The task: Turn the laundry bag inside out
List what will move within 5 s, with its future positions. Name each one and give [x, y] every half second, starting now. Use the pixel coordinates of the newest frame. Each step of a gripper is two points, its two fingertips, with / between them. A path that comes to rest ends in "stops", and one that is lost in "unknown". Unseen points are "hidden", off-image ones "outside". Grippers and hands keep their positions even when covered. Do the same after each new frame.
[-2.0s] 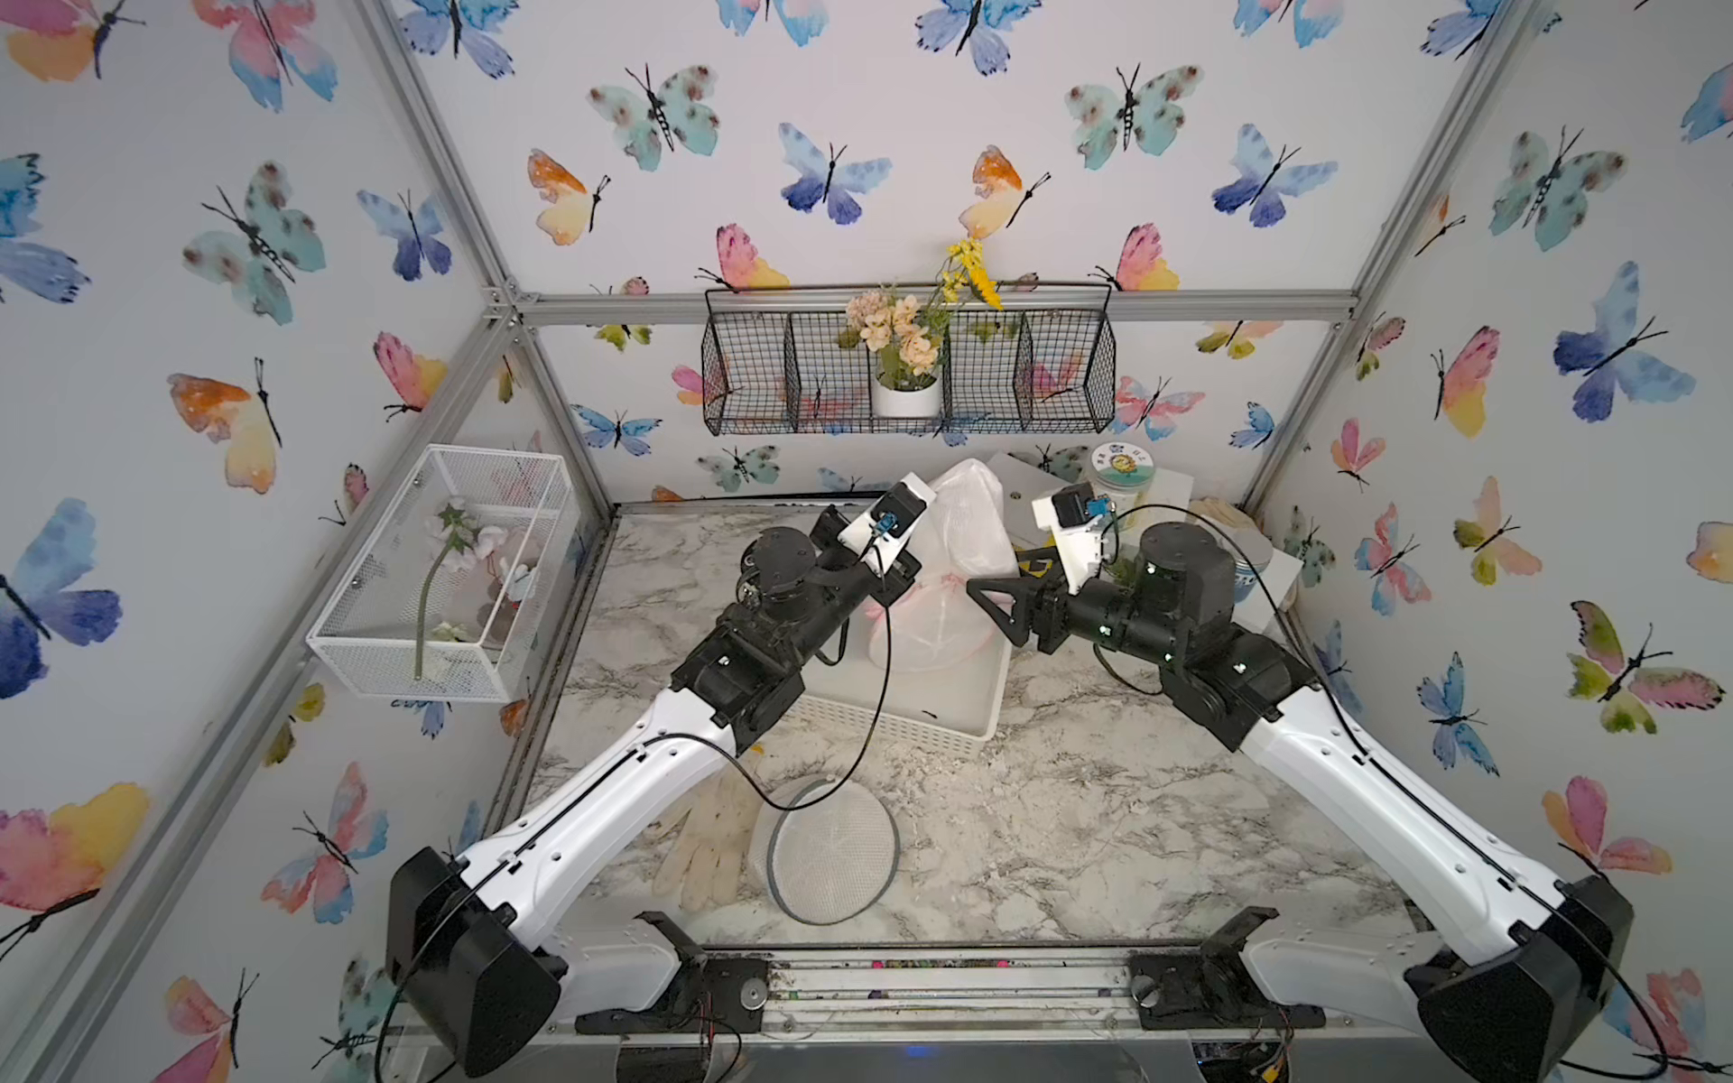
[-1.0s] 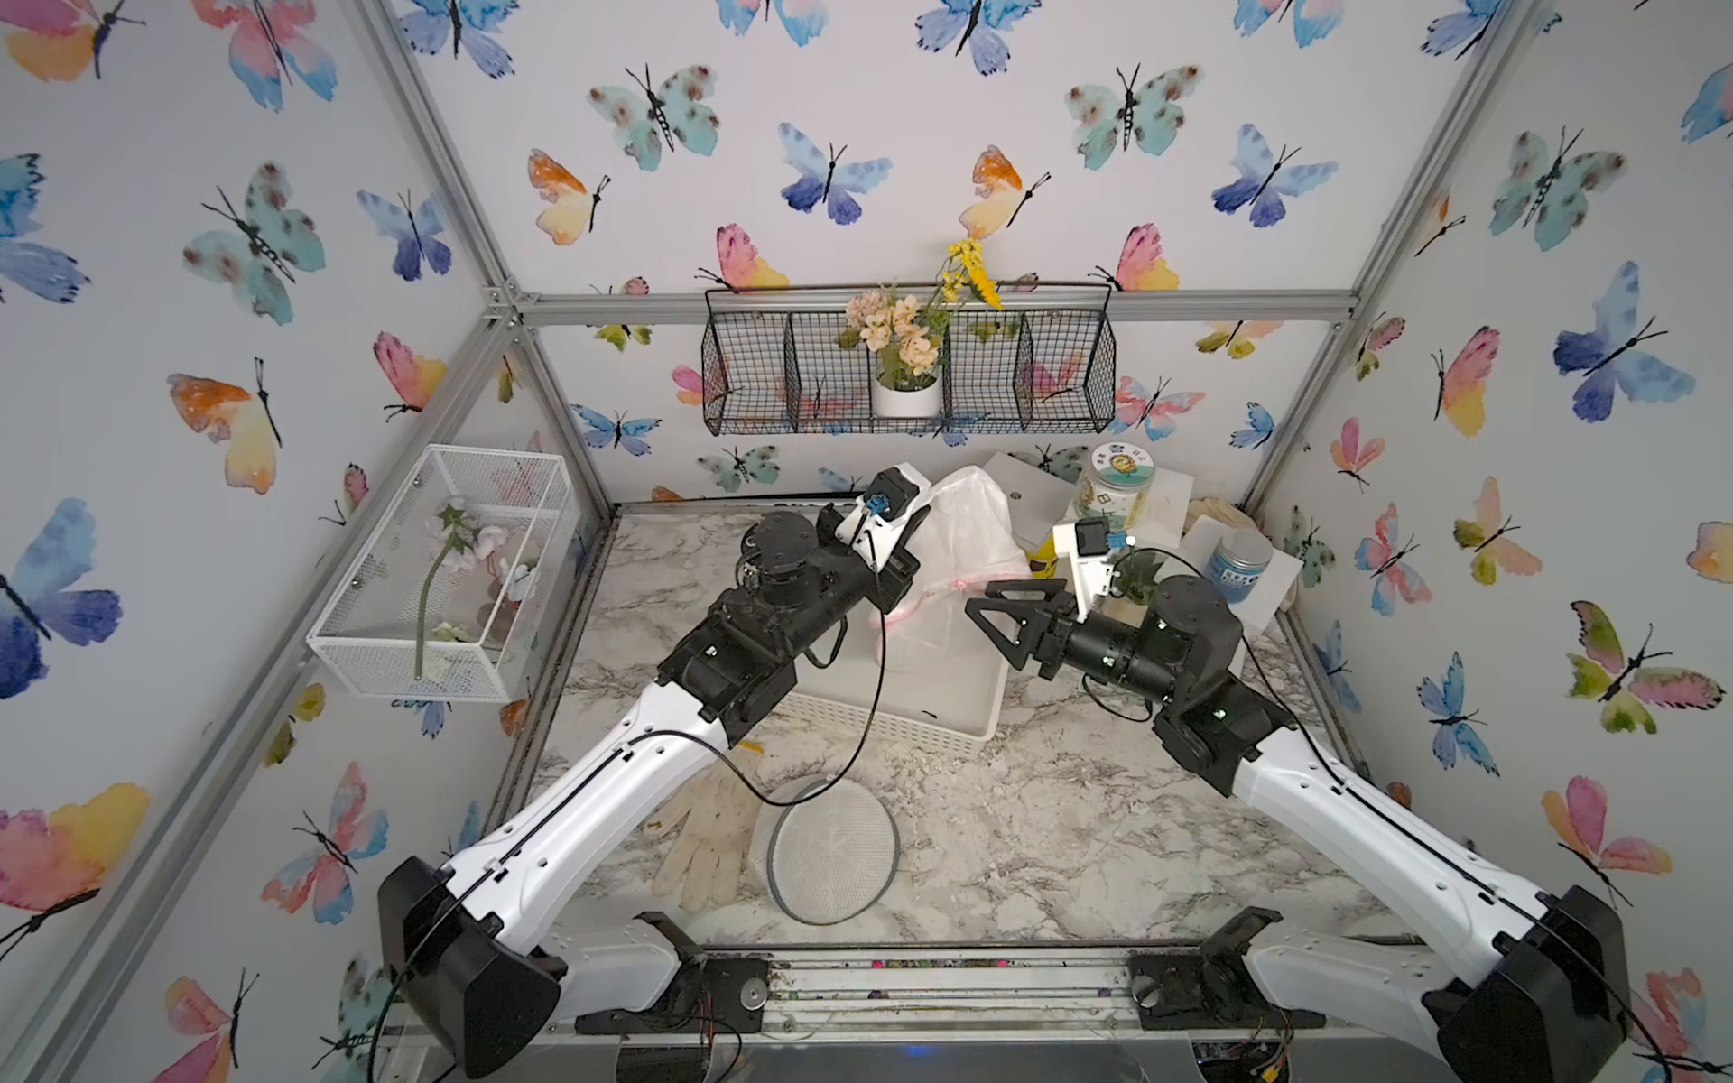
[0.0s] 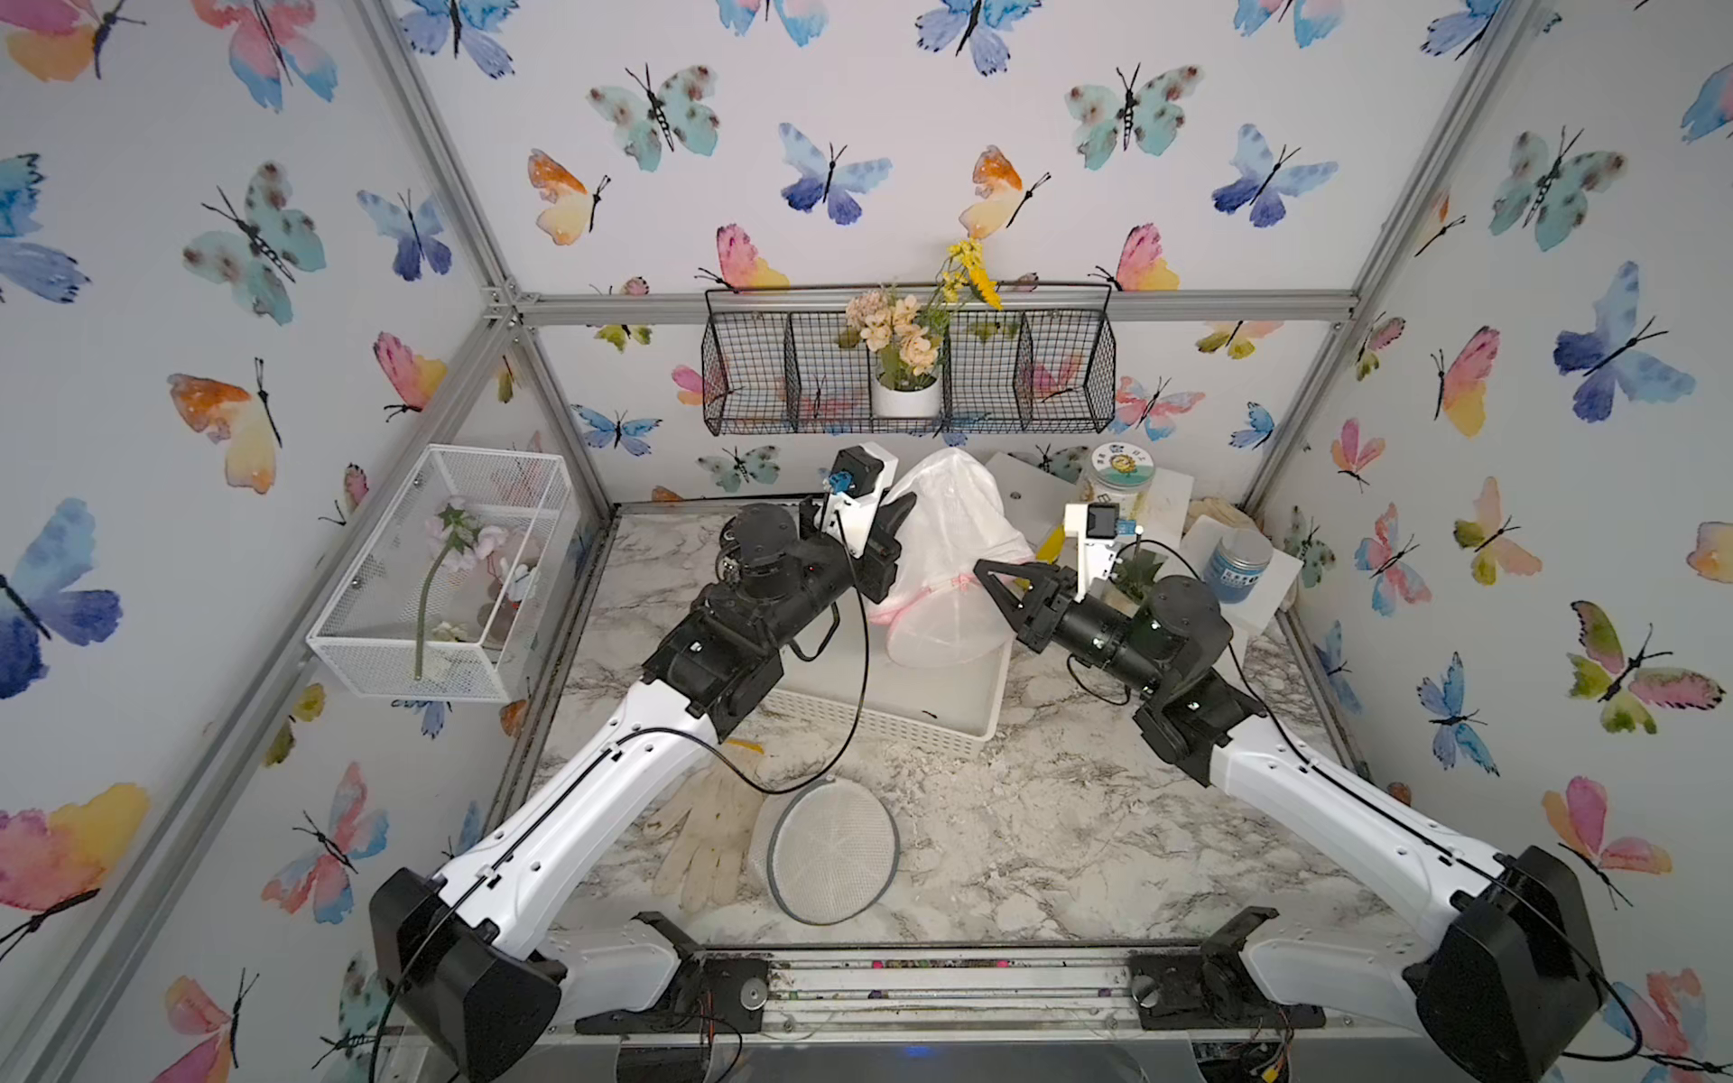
white mesh laundry bag with pink trim: [950, 558] [1007, 650] [973, 632] [967, 678] [971, 668] [972, 670] [967, 671] stops
robot's left gripper: [904, 493]/[907, 495] [869, 508]/[917, 538] [904, 578]/[936, 626] [936, 635]/[949, 668] [940, 646]/[945, 662] [944, 647]/[944, 649] [937, 640]/[938, 641] [940, 628]/[941, 629] stops
robot's right gripper: [977, 563]/[979, 563] [988, 584]/[988, 583] [979, 596]/[980, 596] [959, 610]/[960, 610] [958, 612]/[958, 612] [963, 604]/[966, 601] [1019, 617]/[1041, 606] [963, 645]/[969, 633] [952, 625]/[963, 606] stops

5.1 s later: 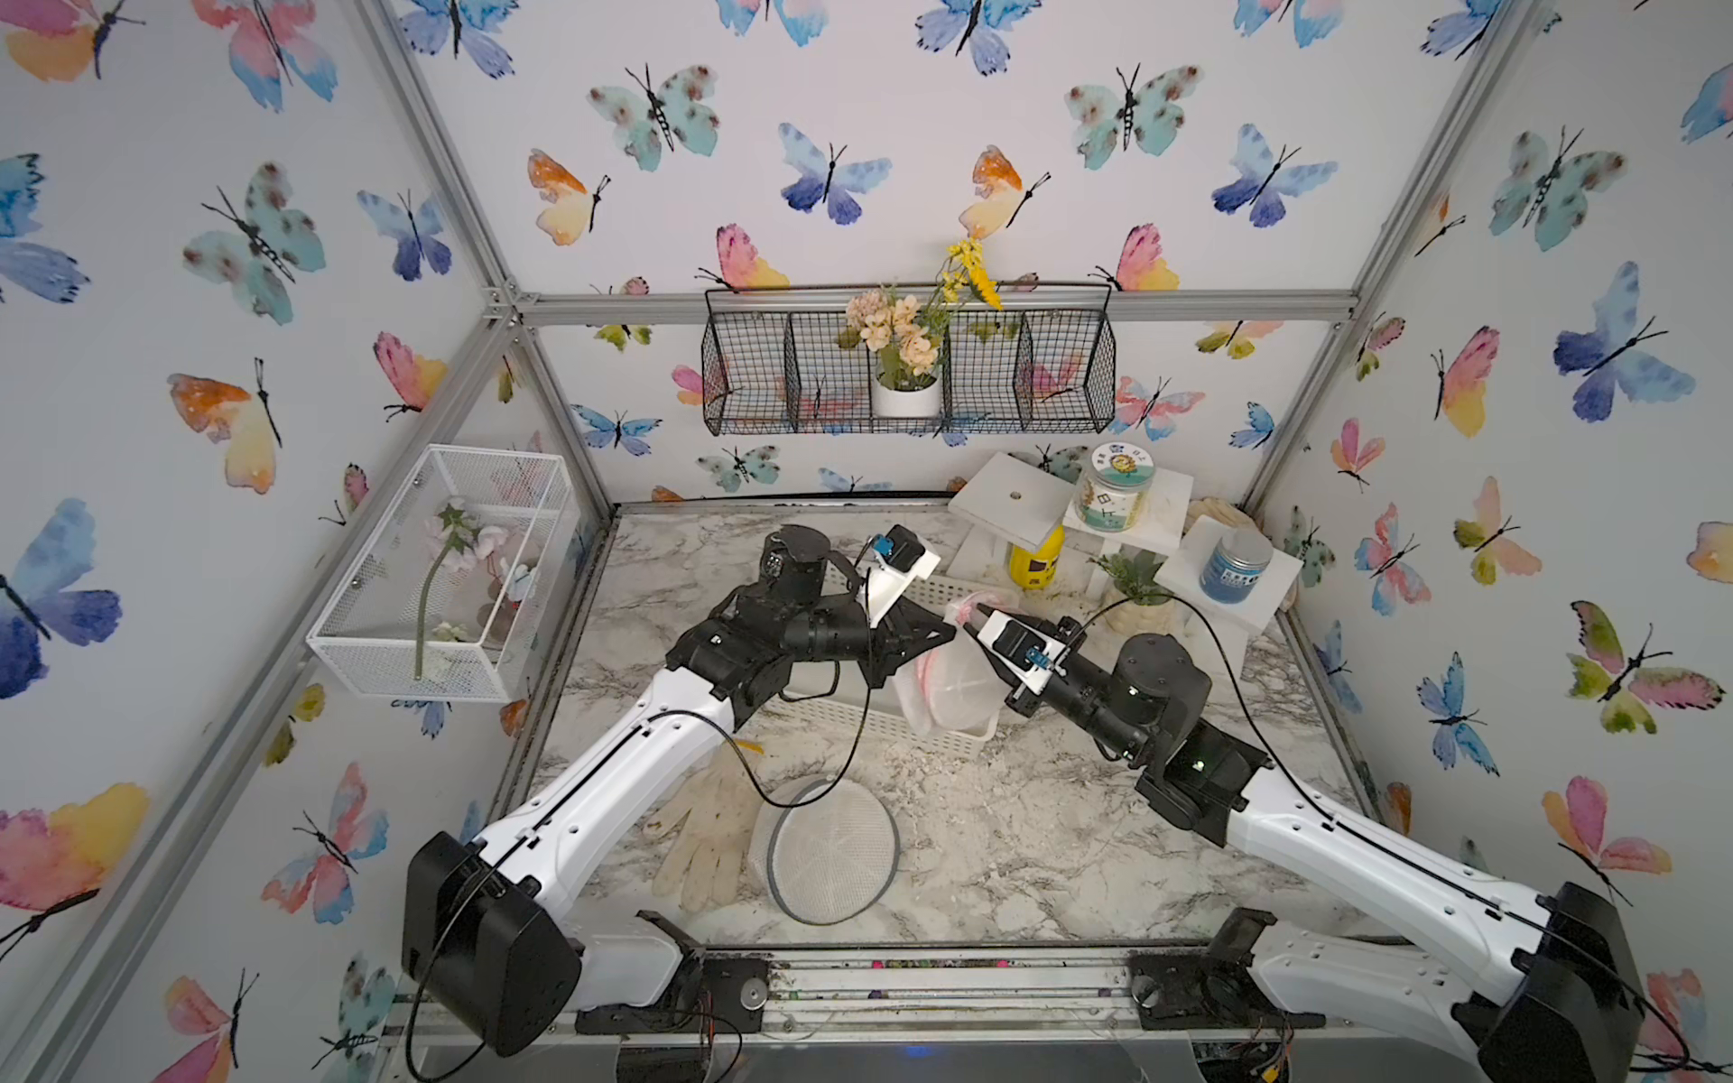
robot's left gripper: [951, 629]/[952, 630] [952, 626]/[953, 627] [947, 635]/[948, 636] [949, 635]/[950, 637] [951, 640]/[952, 641] [951, 641]/[952, 643] [951, 641]/[951, 643] [948, 642]/[948, 644] [944, 637]/[945, 639] [936, 647]/[936, 649] [926, 652]/[940, 681]
robot's right gripper: [964, 622]/[976, 606] [949, 647]/[962, 633] [952, 638]/[964, 628] [959, 637]/[973, 625] [957, 636]/[967, 628] [959, 632]/[964, 628] [962, 634]/[965, 631] [958, 633]/[963, 628] [963, 626]/[964, 626] [1009, 616]/[1009, 616] [992, 632]/[992, 631]

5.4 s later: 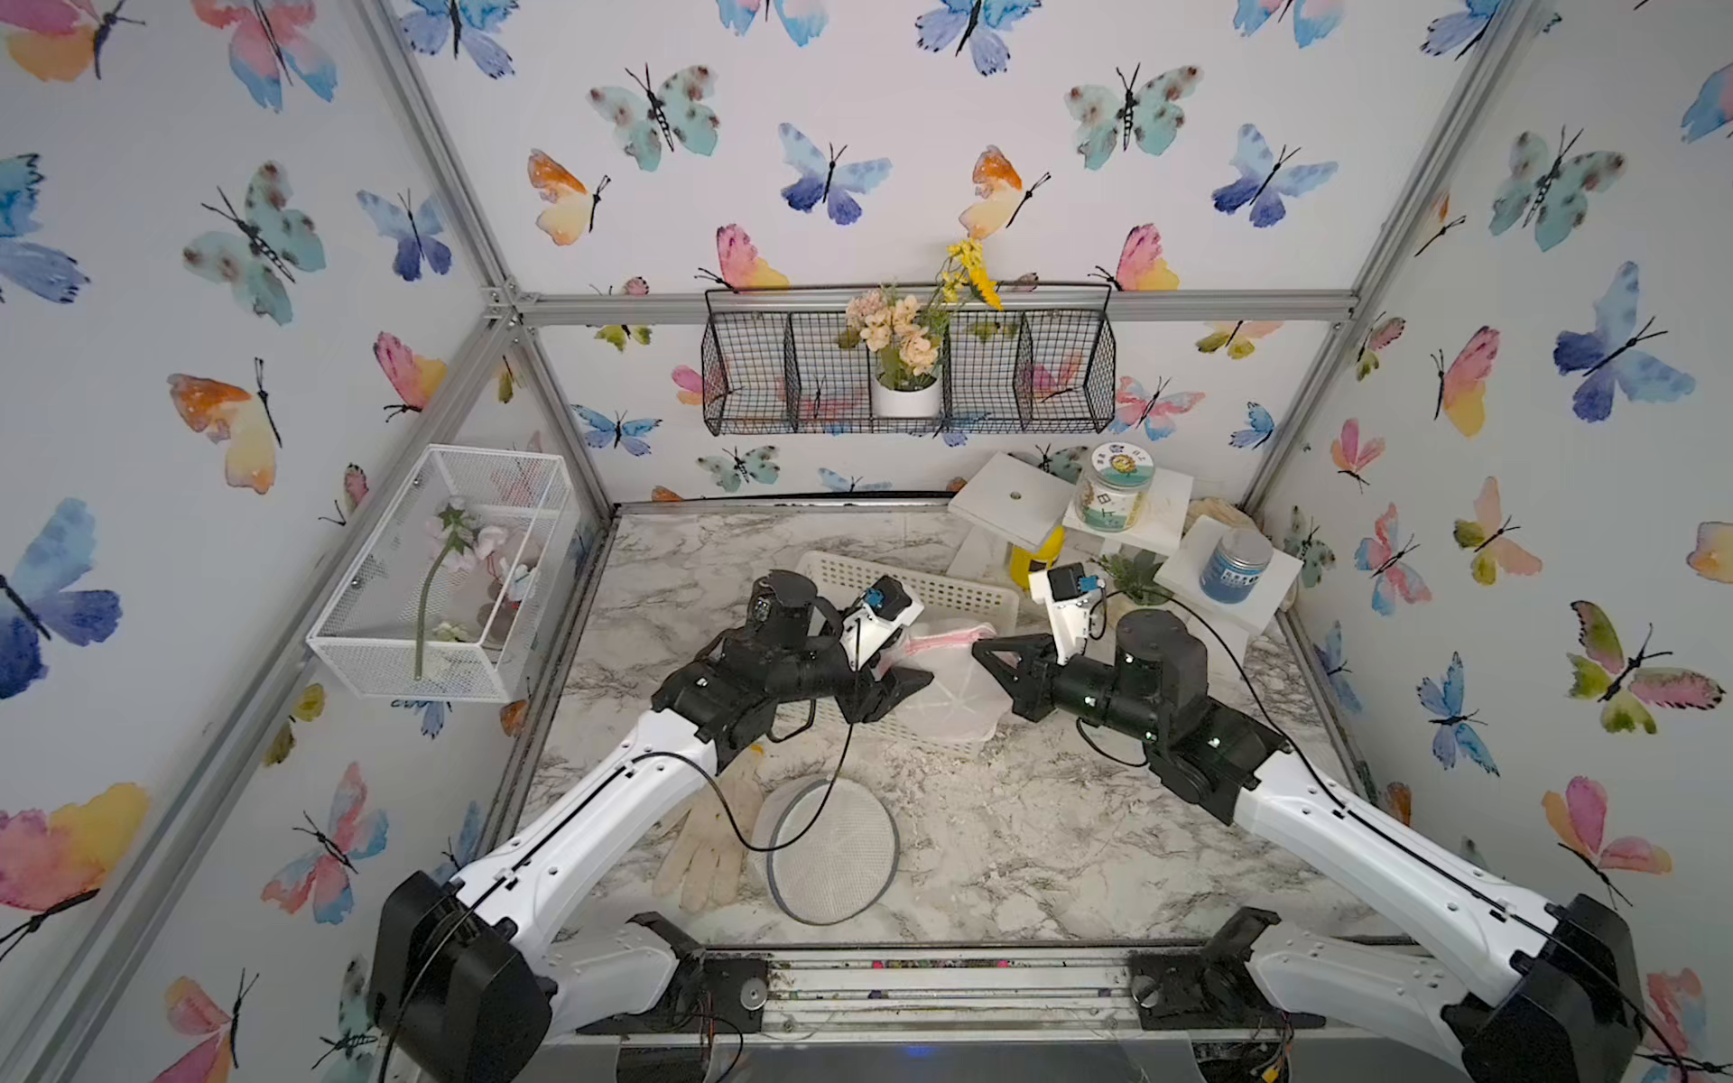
white mesh laundry bag with pink trim: [953, 685] [956, 689] [961, 691] [968, 684] [980, 677] [1004, 660] [977, 677] [964, 663] [986, 671] stops
robot's left gripper: [907, 638]/[931, 678] [893, 631]/[914, 679] [931, 636]/[941, 657] [943, 645]/[944, 646] [925, 657]/[939, 686] [942, 622]/[964, 667] [963, 639]/[963, 641] [952, 661]/[953, 663] [935, 654]/[954, 687] [962, 640]/[984, 680] [987, 647]/[992, 656]
robot's right gripper: [971, 646]/[971, 645] [963, 641]/[963, 641] [955, 645]/[955, 645] [993, 627]/[994, 627] [1018, 632]/[1018, 632] [993, 624]/[993, 624] [981, 629]/[982, 629] [1026, 635]/[1026, 635] [1016, 626]/[1016, 626] [1001, 636]/[1001, 636] [995, 634]/[995, 634]

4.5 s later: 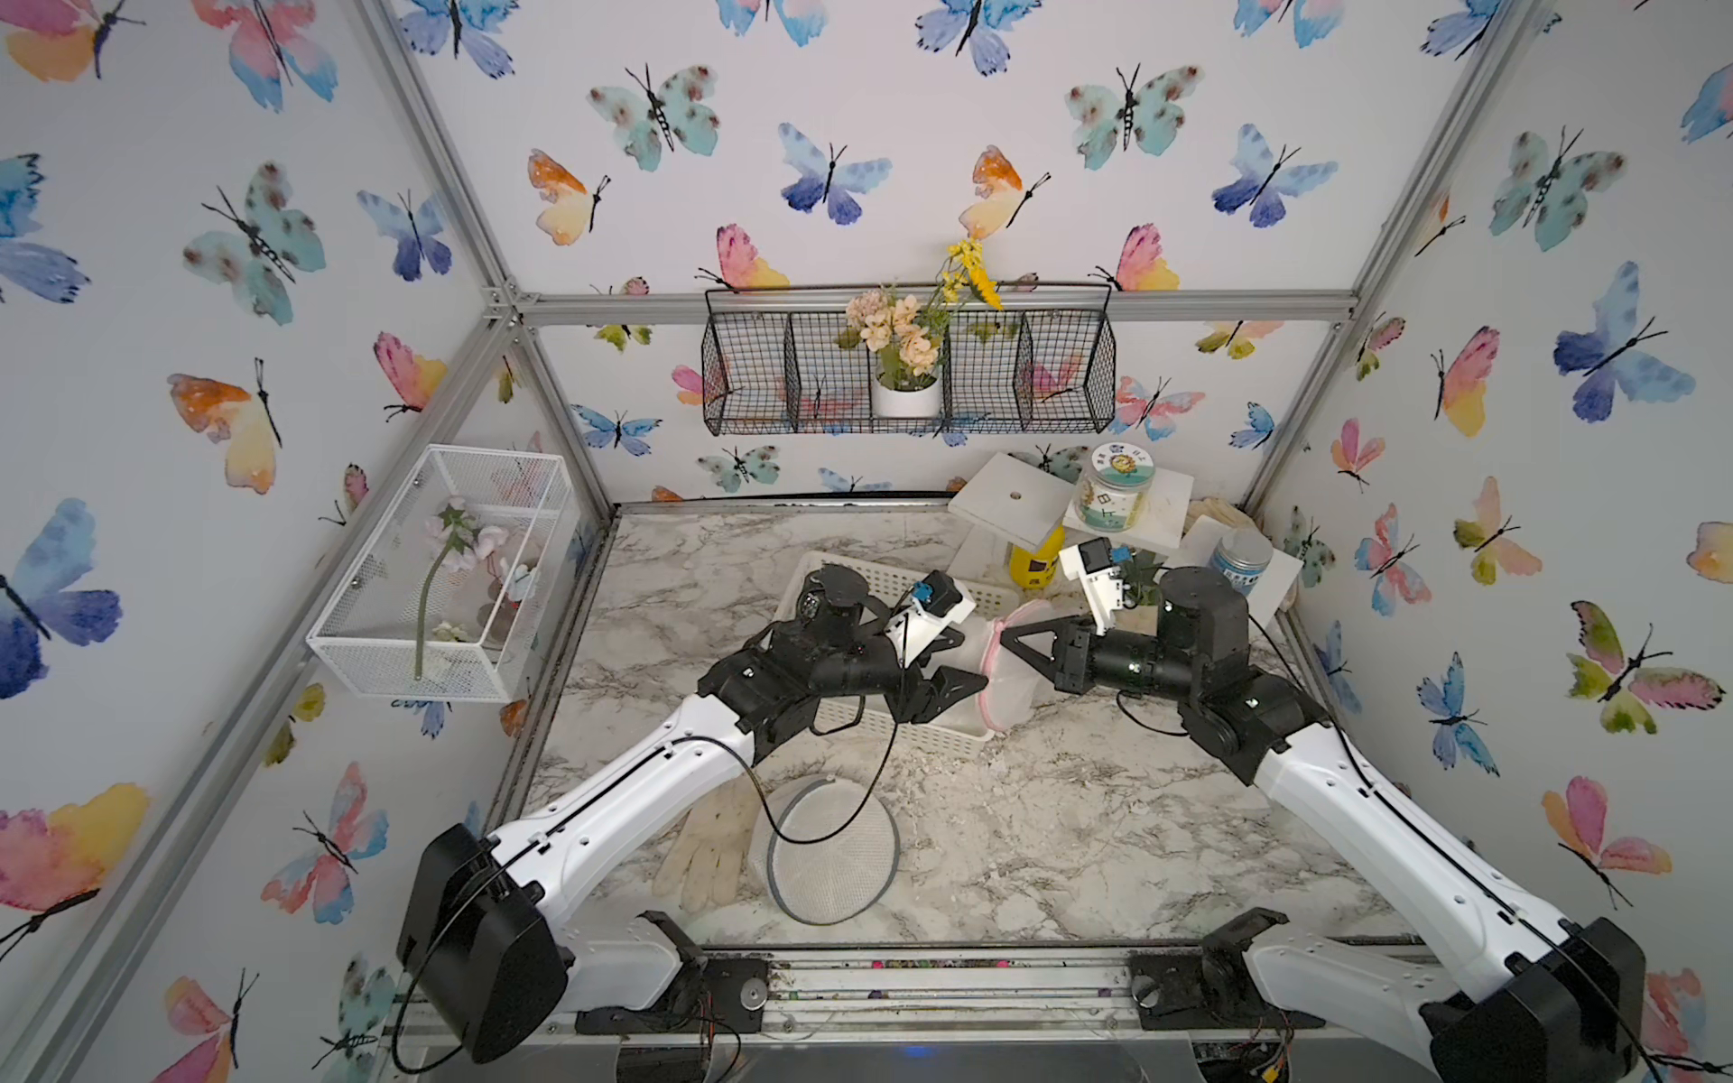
white mesh laundry bag with pink trim: [996, 669] [994, 663] [979, 644] [1006, 658] [992, 665] [988, 662] [1001, 684] [1005, 699] [991, 701] [996, 726] [983, 747]
robot's left gripper: [962, 640]/[984, 680] [987, 647]/[992, 656] [977, 658]/[978, 660] [956, 667]/[972, 697] [977, 636]/[1000, 680] [956, 655]/[967, 701] [935, 592]/[947, 645] [1000, 611]/[994, 677] [966, 602]/[959, 668] [960, 629]/[945, 694] [958, 663]/[948, 717]
robot's right gripper: [1001, 636]/[1001, 636] [995, 634]/[995, 634] [1041, 609]/[1041, 609] [1041, 609]/[1041, 609] [1008, 606]/[1008, 606] [998, 608]/[998, 608] [1005, 646]/[1005, 646] [994, 653]/[994, 652] [978, 659]/[978, 659] [957, 681]/[957, 680] [949, 684]/[949, 684]

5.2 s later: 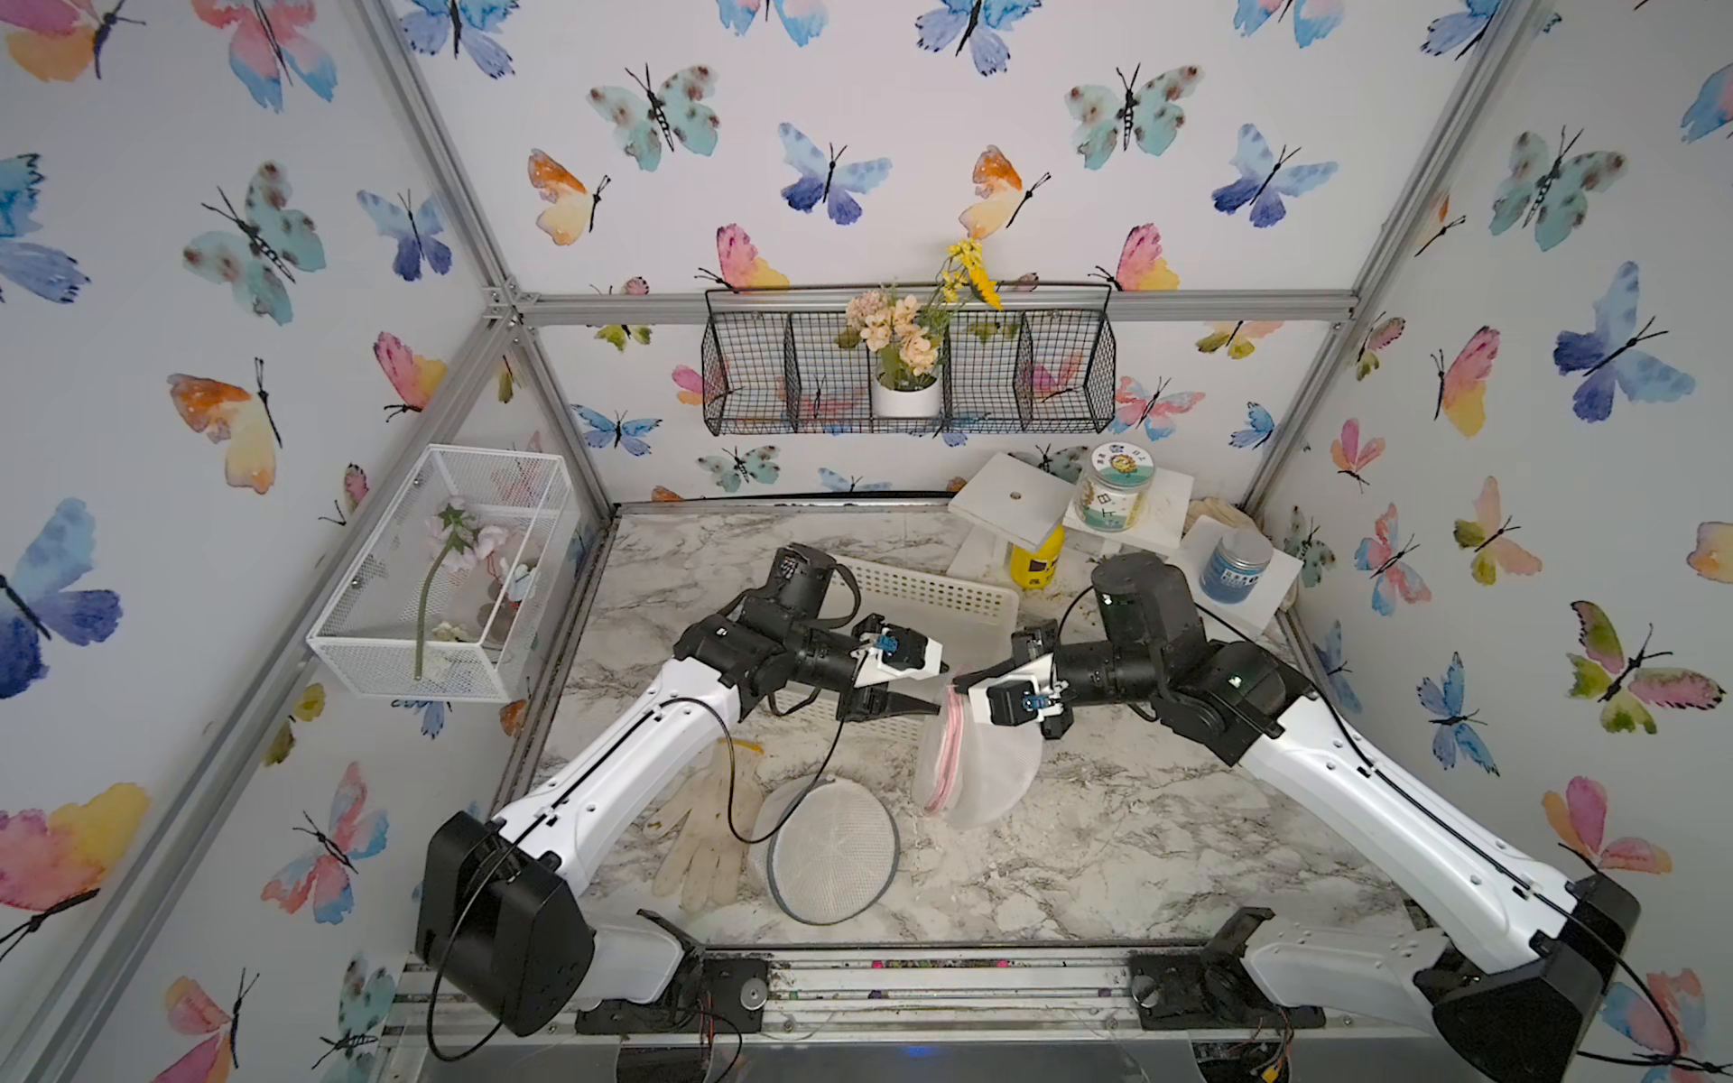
white mesh laundry bag with pink trim: [978, 755] [993, 768] [1019, 761] [988, 760] [968, 725] [953, 704] [958, 724] [954, 689] [1038, 819] [1022, 840] [1011, 828]
robot's left gripper: [947, 671]/[942, 710] [951, 667]/[945, 720] [946, 697]/[942, 721] [935, 699]/[932, 711] [930, 701]/[930, 704] [920, 706]/[920, 709] [918, 703]/[918, 706] [919, 703]/[919, 706] [1002, 820]/[1000, 823] [1006, 822]/[1006, 826] [964, 751]/[988, 798]
robot's right gripper: [953, 684]/[953, 684] [944, 691]/[944, 691] [921, 697]/[921, 697] [934, 686]/[934, 686] [948, 680]/[948, 680] [1010, 691]/[1011, 690] [1037, 712]/[1037, 712] [1027, 741]/[1034, 704] [1048, 704]/[1080, 659] [1051, 684]/[1091, 669] [1060, 677]/[1105, 670]

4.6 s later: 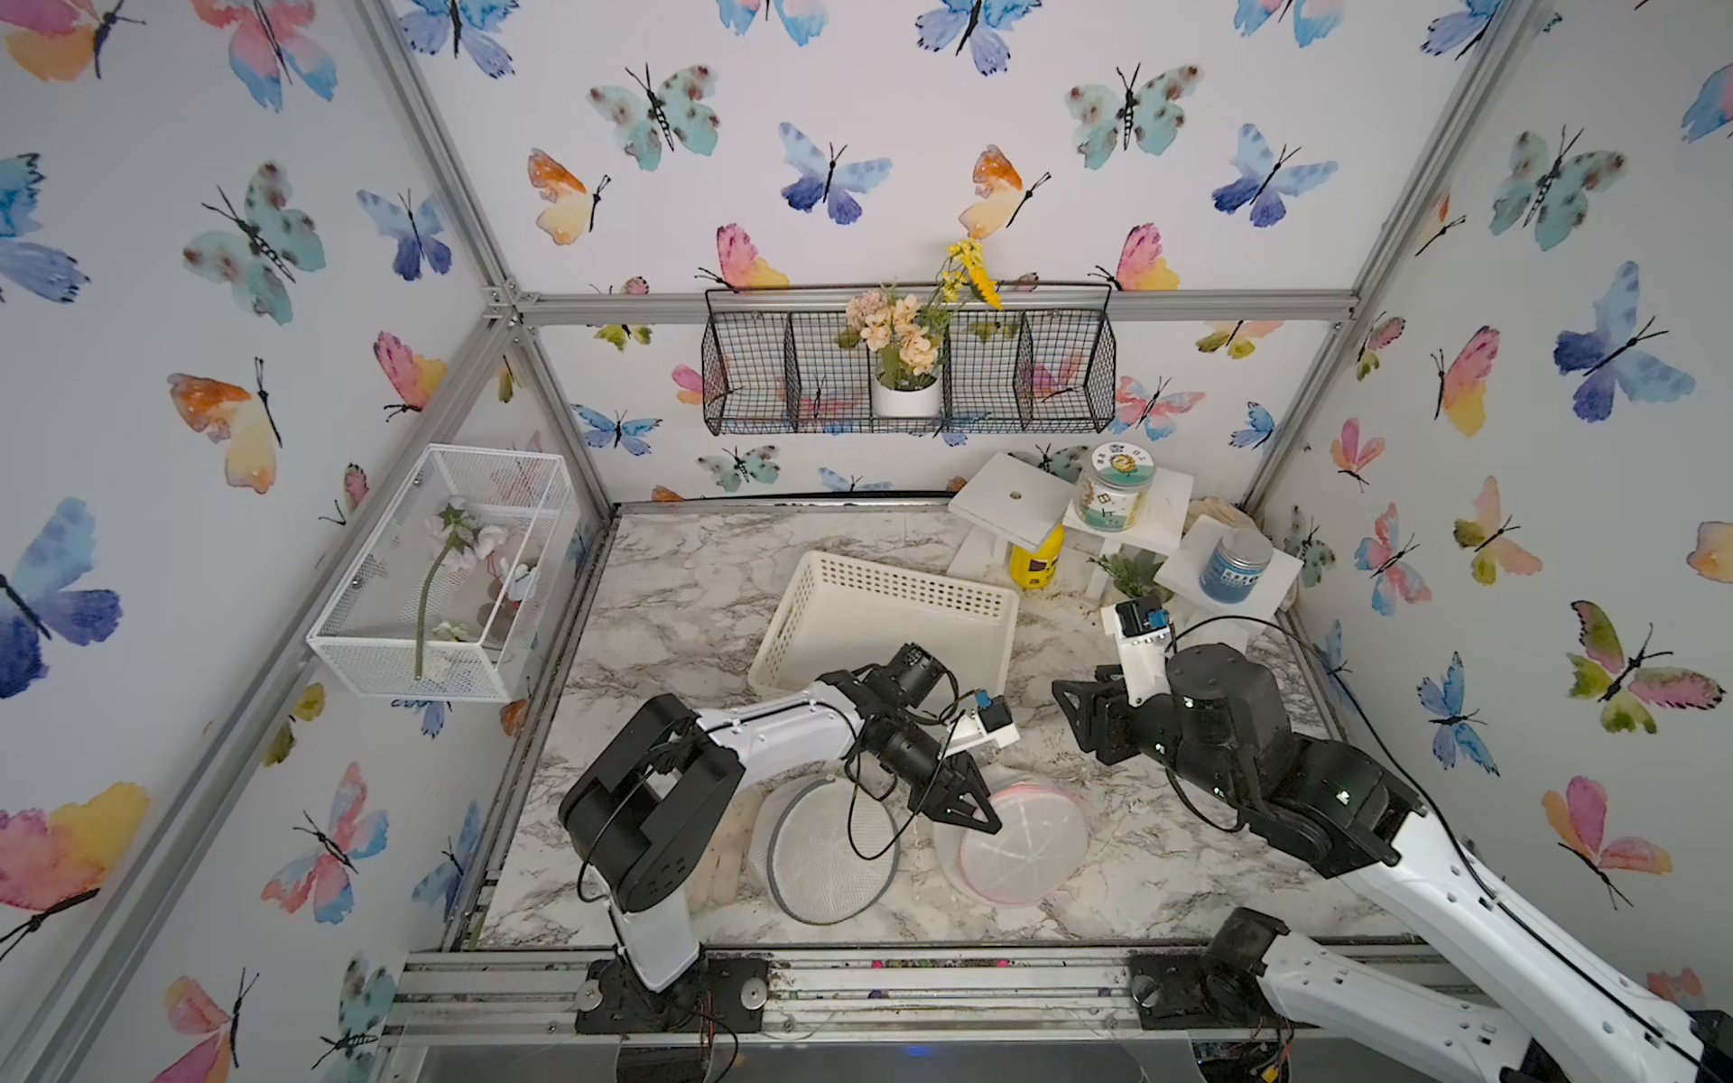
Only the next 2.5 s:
robot's left gripper: [999, 821]/[999, 829] [954, 729]/[984, 779] [735, 623]/[809, 636] [657, 696]/[728, 692] [671, 680]/[740, 681] [674, 670]/[741, 668]
robot's right gripper: [1052, 685]/[1091, 673] [1064, 673]/[1115, 668] [1138, 668]/[1193, 685] [1128, 682]/[1188, 684] [1135, 658]/[1194, 661] [1138, 649]/[1207, 656]

